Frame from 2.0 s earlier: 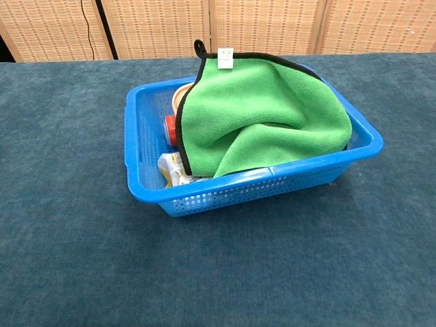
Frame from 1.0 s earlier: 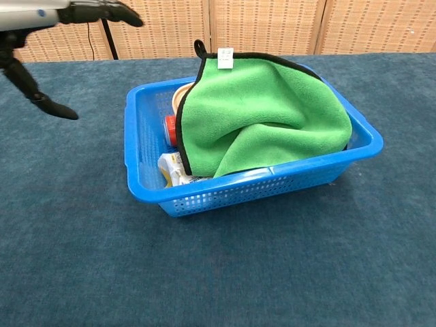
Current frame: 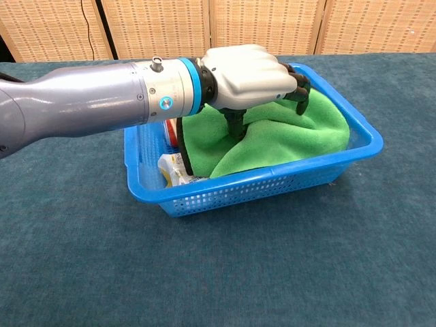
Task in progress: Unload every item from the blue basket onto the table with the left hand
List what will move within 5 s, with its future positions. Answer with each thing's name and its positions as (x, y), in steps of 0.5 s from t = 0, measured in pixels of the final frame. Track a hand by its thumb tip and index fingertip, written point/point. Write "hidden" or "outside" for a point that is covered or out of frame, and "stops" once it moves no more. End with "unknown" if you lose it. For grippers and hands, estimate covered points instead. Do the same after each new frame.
green towel: (259, 123) (240, 74) (111, 24) (87, 77) (89, 109) stops
beige food container: (219, 114) (202, 117) (202, 117) (202, 117) (202, 117) (202, 117) (202, 118) (203, 119) (196, 85) (150, 38) (112, 59)
left robot hand: (240, 139)/(300, 112) (244, 63)/(281, 29) (120, 13)/(157, 5) (88, 47)/(111, 4) (135, 72)/(161, 11) (197, 102)/(224, 45) (205, 115)/(229, 58) (207, 117)/(226, 71) (201, 57)/(217, 43) (156, 8)/(167, 0) (122, 25)/(134, 0)

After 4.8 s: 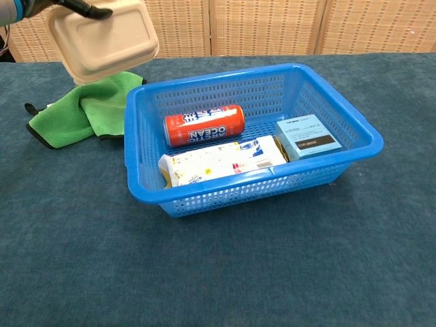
beige food container: (104, 34) (125, 97) stops
white wipes pack: (223, 167) (223, 167) (223, 167) (223, 167) (224, 167) (227, 151) (190, 76) (89, 34) (30, 94) (29, 116) (29, 116)
light blue box: (307, 145) (307, 145) (307, 145) (307, 145) (307, 145) (312, 137) (302, 131) (275, 142) stops
left robot hand: (111, 13)/(119, 0) (138, 42)/(157, 0) (178, 119)/(215, 60) (204, 175)/(251, 110) (211, 193)/(252, 134) (227, 174)/(253, 121) (200, 83)/(218, 55) (98, 32)/(113, 19) (46, 72)/(49, 31) (111, 79)/(119, 5) (216, 131)/(262, 59)

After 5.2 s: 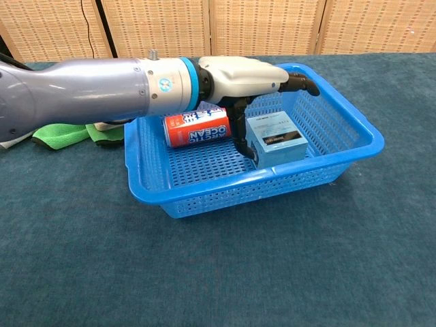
light blue box: (275, 142) (275, 142) (257, 99) (154, 78) (66, 137) (84, 157) (91, 165) stops
orange soda can: (204, 126) (204, 126) (204, 126) (204, 126) (204, 126) (204, 126) (204, 126) (204, 132) (203, 160) (205, 171) (207, 169)
left robot hand: (254, 157)/(317, 94) (258, 167)/(313, 114) (243, 124)/(278, 80) (141, 103)/(177, 54) (75, 148)/(111, 98) (146, 138)/(186, 72) (205, 145)/(236, 82) (224, 157)/(248, 101) (226, 175)/(257, 115) (190, 186)/(234, 132) (183, 184)/(231, 136)

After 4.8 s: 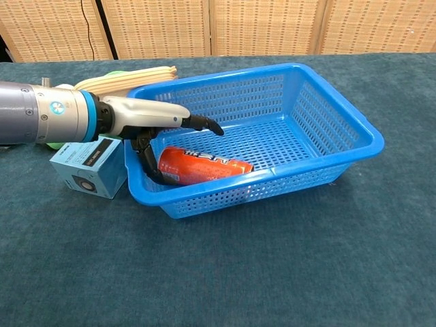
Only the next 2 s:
orange soda can: (205, 171) (211, 167) (204, 76) (97, 104) (12, 126)
left robot hand: (173, 184)/(223, 134) (199, 185)/(243, 140) (203, 91)/(225, 51) (90, 125)/(111, 78) (0, 151)/(20, 99)

